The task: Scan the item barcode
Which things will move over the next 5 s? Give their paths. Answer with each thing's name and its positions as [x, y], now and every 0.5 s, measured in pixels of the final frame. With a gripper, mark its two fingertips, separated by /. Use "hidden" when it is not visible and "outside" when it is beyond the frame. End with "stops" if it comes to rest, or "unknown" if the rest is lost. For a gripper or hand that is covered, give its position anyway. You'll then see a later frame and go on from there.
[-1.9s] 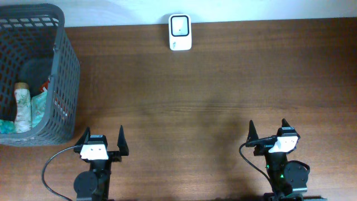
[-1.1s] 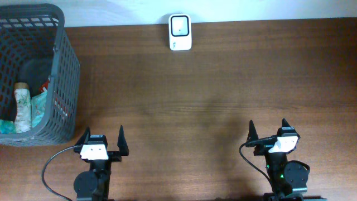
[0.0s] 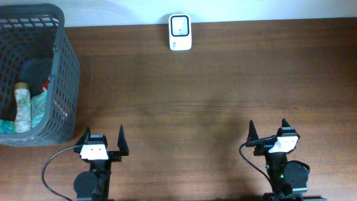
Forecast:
robot's left gripper: [90, 127]/[120, 126] [90, 127]/[120, 126] [90, 127]/[120, 126] [90, 127]/[120, 126] [89, 126]/[120, 126] [57, 128]/[108, 133] outside outside/[0, 48] [8, 100]/[36, 95] [27, 108]/[47, 104] [36, 104]/[37, 104]

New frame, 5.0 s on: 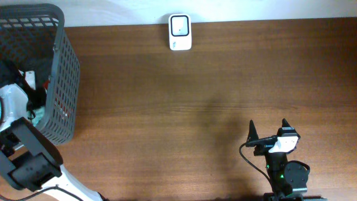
light teal soft packet: [40, 108] [20, 31] [139, 36] [187, 70] [191, 78] stops
red snack bar: [54, 99] [54, 99] [54, 99] [54, 99] hidden hidden hidden [54, 99] [25, 63] [41, 45] [134, 65]
robot's left gripper: [36, 104]/[37, 104] outside [154, 22]/[155, 22] [181, 72]/[184, 72] [125, 1]/outside outside/[10, 34] [26, 94]/[44, 77] [46, 108]/[60, 94] [45, 91]/[45, 91] outside [172, 54]/[172, 54]

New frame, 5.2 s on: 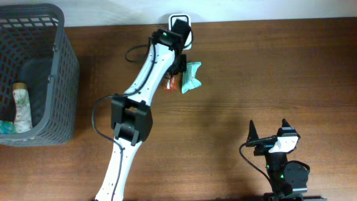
light teal soft packet: [191, 78] [198, 79] [206, 80] [212, 82] stops
red snack bar: [172, 74] [181, 80] [190, 86] [197, 91] stops
white tube with gold cap: [23, 109] [23, 109] [23, 109] [23, 109] [23, 109] hidden hidden hidden [110, 26] [157, 70] [181, 95]
small teal tissue pack: [6, 127] hidden hidden hidden hidden hidden hidden hidden hidden [17, 126] hidden
robot's left gripper: [175, 70]/[175, 70] [203, 89]/[204, 89] [175, 60]/[192, 58] outside outside/[25, 82] [10, 103]/[35, 102] [23, 111]/[41, 109] [39, 74]/[39, 74] [47, 2]/[47, 2] [181, 72]/[181, 72] [175, 90]/[190, 90]

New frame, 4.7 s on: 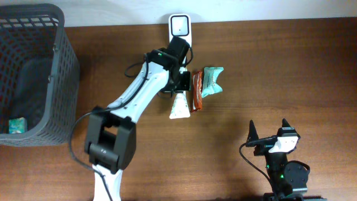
white tube with gold cap: [181, 93] [182, 97] [182, 100] stops
small teal tissue pack: [17, 126] hidden hidden hidden hidden hidden hidden [157, 49] [171, 93] stops
robot's left gripper: [184, 88]/[184, 88] [160, 41]/[179, 38] outside/[5, 33] [13, 115]/[37, 111] [15, 130]/[34, 127] [25, 130]/[25, 130] [31, 10]/[31, 10] [165, 55]/[165, 55] [158, 89]/[178, 88] [46, 21]/[77, 2] [28, 24]/[59, 3]
robot's right gripper: [253, 121]/[281, 120] [253, 121]/[281, 120] [253, 121]/[281, 120] [253, 121]/[281, 120] [253, 121]/[281, 120] [253, 121]/[281, 120] [253, 121]/[281, 120] [253, 121]/[281, 120] [253, 121]/[281, 120] [253, 121]/[281, 120] [239, 142]/[269, 117]

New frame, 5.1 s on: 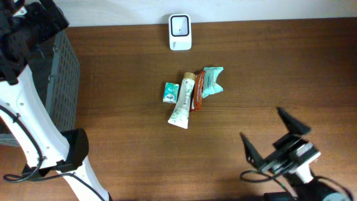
light teal soft packet: [212, 82] [212, 82] [216, 83] [220, 84] [226, 86] [229, 87] [217, 64] [201, 35] hidden hidden [356, 90]
robot's right gripper: [244, 130]/[277, 106] [216, 77]/[234, 75] [201, 70]/[212, 69] [226, 86]/[238, 85] [222, 81]/[238, 77] [225, 86]/[234, 84] [189, 28]/[190, 28] [179, 29]/[179, 29] [326, 60]/[326, 60] [328, 54]/[341, 75] [202, 64]/[224, 69]

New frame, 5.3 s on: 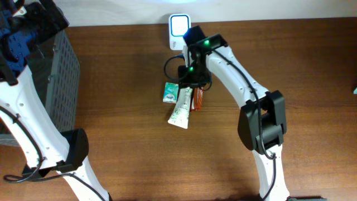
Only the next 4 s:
red snack bar: [197, 91] [197, 91] [197, 91] [197, 91] [197, 92] [205, 88] [217, 83] [218, 87] [219, 91]
white tube with gold cap: [182, 100] [182, 101] [176, 102] [166, 104] stops
small teal tissue pack: [171, 93] [170, 93] [161, 95] [147, 100] stops
robot's right gripper: [180, 88]/[189, 87] [192, 93]/[192, 93] [170, 96]/[170, 96] [206, 76]/[221, 77] [196, 92]/[208, 93] [196, 96]/[198, 96] [225, 82]/[225, 82] [197, 59]/[221, 56] [220, 87]/[235, 88]

